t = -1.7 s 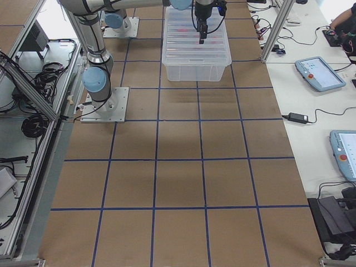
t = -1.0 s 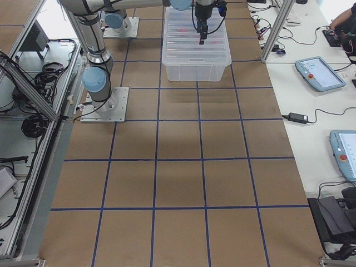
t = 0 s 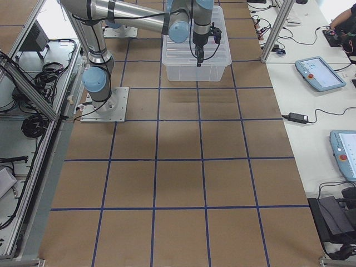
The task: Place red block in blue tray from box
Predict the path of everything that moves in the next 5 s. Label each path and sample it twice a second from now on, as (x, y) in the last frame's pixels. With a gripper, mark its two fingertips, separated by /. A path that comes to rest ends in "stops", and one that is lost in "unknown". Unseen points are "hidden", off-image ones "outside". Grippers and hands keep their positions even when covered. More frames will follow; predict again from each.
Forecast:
clear plastic box lid: (196, 34) (196, 36) (197, 38) (197, 44) (197, 50) (197, 54) stops
robot's left gripper: outside outside outside outside outside outside/(198, 5) (204, 2)/(204, 9) (204, 3)/(205, 9) (203, 9)/(204, 16) (201, 14)/(203, 20) (199, 17)/(201, 23)
robot's right gripper: (197, 55)/(199, 66) (199, 61)/(201, 72) (199, 68)/(201, 78) (200, 76)/(201, 86) (201, 83)/(201, 94) (201, 87)/(200, 98) (201, 87)/(200, 99) (200, 87)/(199, 98) (202, 83)/(201, 94) (202, 53)/(201, 65) (197, 38)/(196, 49)

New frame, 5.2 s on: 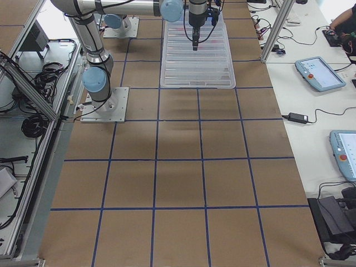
robot's left gripper: (199, 18)/(201, 24) (198, 20)/(201, 26) (197, 20)/(200, 26) (197, 23)/(199, 30) (195, 25)/(197, 32) (196, 29)/(198, 36) (198, 33)/(199, 37) (200, 30)/(201, 32) (202, 16)/(203, 19) outside (196, 1)/(197, 3)
robot's right gripper: (196, 39)/(195, 50) (196, 39)/(195, 51) (196, 40)/(195, 51) (196, 40)/(195, 51) (197, 40)/(196, 52) (200, 45)/(199, 57) (199, 61)/(197, 75) (196, 72)/(196, 86) (197, 80)/(197, 94) (194, 95)/(195, 109) (194, 95)/(194, 109)

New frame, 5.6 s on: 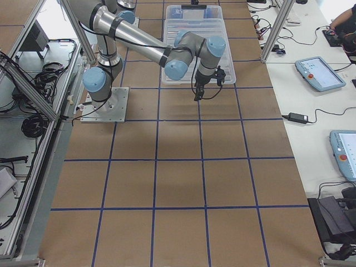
clear plastic box lid: (197, 50) (197, 46) (197, 42) (197, 39) (197, 36) stops
robot's left gripper: (192, 10)/(193, 12) (193, 2)/(195, 7) outside outside outside outside outside outside outside stops
robot's right gripper: (196, 87)/(196, 100) (197, 81)/(197, 94) (198, 78)/(198, 91) (199, 72)/(199, 84) (199, 70)/(200, 82) (200, 68)/(201, 80) (203, 58)/(204, 70) (194, 38)/(194, 50) (193, 33)/(192, 45) stops

